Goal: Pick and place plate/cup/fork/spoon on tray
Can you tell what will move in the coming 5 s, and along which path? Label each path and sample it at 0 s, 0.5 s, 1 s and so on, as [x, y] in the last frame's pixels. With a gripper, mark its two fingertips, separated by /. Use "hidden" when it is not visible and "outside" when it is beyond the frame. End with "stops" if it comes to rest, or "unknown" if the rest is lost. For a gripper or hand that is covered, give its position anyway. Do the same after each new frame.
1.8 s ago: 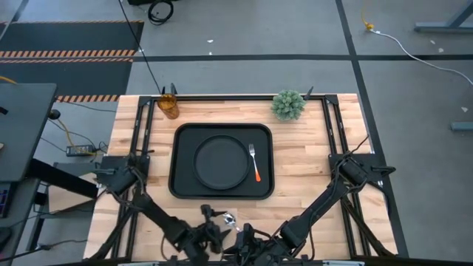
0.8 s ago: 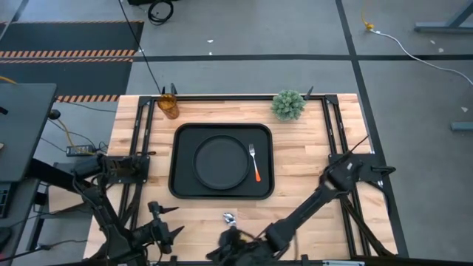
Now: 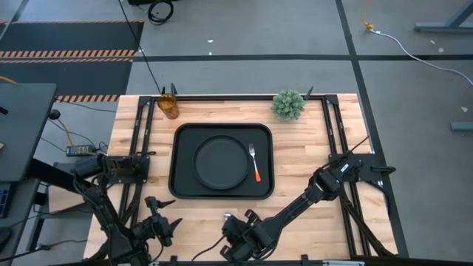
spoon with orange handle: [239, 233] [239, 232] [239, 232] [239, 227] [240, 221] [241, 216] stops
robot's right gripper: [229, 234]/[231, 231] [236, 233]/[242, 226] [238, 231]/[241, 226] [239, 232]/[240, 227] [235, 226]/[235, 225] [246, 183]/[246, 183] [238, 216]/[240, 211] [236, 223]/[242, 214] [240, 223]/[245, 215] [245, 226]/[248, 220] [243, 220]/[244, 218]

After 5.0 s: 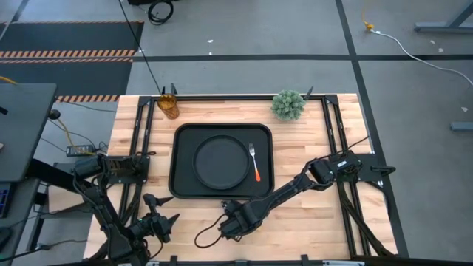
spoon with orange handle: [238, 215] [242, 177] [260, 164] [261, 159] [261, 154] [263, 157] [265, 160] [265, 159] [272, 159] stops
black tray: [222, 161] [222, 160] [222, 160] [222, 160] [222, 160] [222, 160] [223, 160] [223, 160] [233, 160] stops
black round plate: [221, 163] [221, 160] [221, 160] [221, 160] [221, 160] [222, 160] [222, 160] [222, 160] [230, 162] stops
fork with orange handle: [255, 163] [255, 160] hidden hidden [255, 160] [255, 160] [256, 160] [256, 160] [265, 160] stops
robot's right gripper: [243, 220]/[244, 218] [242, 188]/[244, 186] [260, 167]/[262, 166] [262, 165]/[265, 164] [260, 158]/[263, 158] [268, 159]/[276, 157] [266, 164]/[273, 162] [270, 163]/[277, 161] [278, 166]/[285, 164] [282, 162]/[289, 160] [288, 122]/[297, 121]

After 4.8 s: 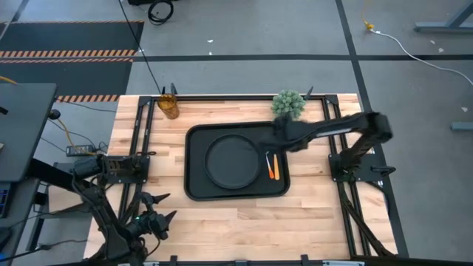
robot's left gripper: [169, 194]/[176, 210] [177, 182]/[185, 197] [177, 161]/[187, 177] [203, 154]/[207, 172] [180, 111]/[193, 122] [171, 102]/[183, 109] [174, 100]/[184, 106] [172, 104]/[178, 108] [177, 101]/[180, 102] [179, 101]/[179, 102] [182, 101]/[182, 101]
robot's right gripper: [280, 136]/[288, 134] [291, 119]/[303, 119] [285, 111]/[301, 108] [285, 109]/[300, 104] [274, 121]/[288, 114] [268, 139]/[279, 129] [268, 143]/[278, 134] [267, 147]/[277, 137] [267, 150]/[276, 141] [265, 151]/[273, 141] [261, 158]/[267, 148]

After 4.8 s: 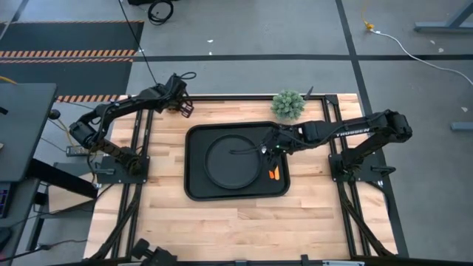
amber cup: [170, 102] [175, 98] [190, 97] [206, 97] [214, 107] [208, 121] [198, 135] [191, 144] [194, 132] stops
robot's left gripper: [180, 101]/[180, 102] [184, 101]/[185, 101] [198, 96]/[199, 96] [211, 104]/[211, 104] [217, 106]/[217, 107] [216, 141]/[216, 141] [203, 152]/[203, 153] [200, 149]/[200, 149] [201, 135]/[201, 135] [201, 134]/[202, 135] [201, 127]/[206, 133]
robot's right gripper: [261, 156]/[267, 146] [262, 159]/[268, 148] [261, 157]/[267, 146] [260, 159]/[266, 149] [255, 161]/[263, 154] [242, 158]/[248, 152] [242, 170]/[248, 162] [246, 181]/[250, 172] [247, 184]/[252, 175] [247, 183]/[252, 174] [249, 189]/[253, 179]

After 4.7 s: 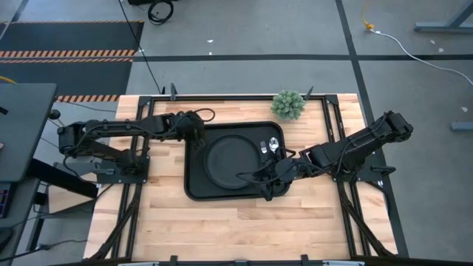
robot's left gripper: [200, 130]/[203, 133] [204, 124]/[210, 131] [212, 119]/[218, 126] [216, 112]/[222, 118] [219, 112]/[225, 120] [219, 111]/[225, 117] [225, 110]/[230, 117] [227, 106]/[231, 113] [215, 93]/[220, 99] [214, 98]/[219, 104] [214, 111]/[218, 117]
robot's right gripper: [248, 186]/[253, 177] [251, 195]/[255, 184] [255, 195]/[256, 182] [255, 199]/[255, 186] [265, 186]/[262, 172] [275, 183]/[270, 170] [275, 183]/[270, 170] [275, 183]/[270, 170] [272, 169]/[267, 157] [277, 173]/[269, 159] [288, 168]/[281, 154]

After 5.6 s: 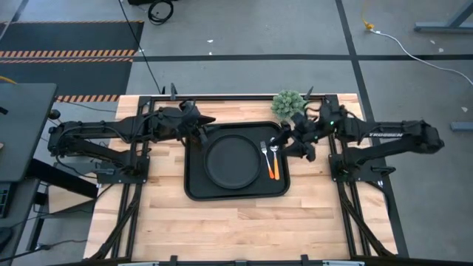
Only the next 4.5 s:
robot's left gripper: [216, 119]/[220, 126] [213, 118]/[218, 125] [224, 139]/[226, 148] [217, 122]/[219, 130] [189, 113]/[191, 121] [186, 115]/[189, 123] [190, 120]/[193, 128] [187, 122]/[189, 129] stops
robot's right gripper: [276, 156]/[268, 147] [309, 139]/[301, 128] [325, 145]/[318, 133] [321, 149]/[313, 137] [317, 155]/[310, 142] [309, 163]/[302, 150] [306, 163]/[300, 150] [299, 160]/[296, 149] [301, 165]/[296, 155] [299, 167]/[295, 156]

